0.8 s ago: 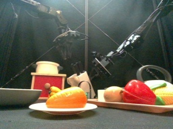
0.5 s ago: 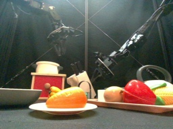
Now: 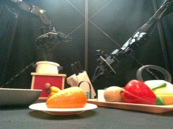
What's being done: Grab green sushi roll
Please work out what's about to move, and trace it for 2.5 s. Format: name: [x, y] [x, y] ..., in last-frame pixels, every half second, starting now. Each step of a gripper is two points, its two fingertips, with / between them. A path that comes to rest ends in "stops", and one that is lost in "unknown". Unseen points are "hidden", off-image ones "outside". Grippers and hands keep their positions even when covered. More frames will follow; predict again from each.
left gripper: [45, 62]/[50, 61] [45, 66]/[51, 66] [45, 69]/[52, 69] [45, 70]/[52, 70] [45, 72]/[51, 71] [46, 72]/[50, 71]

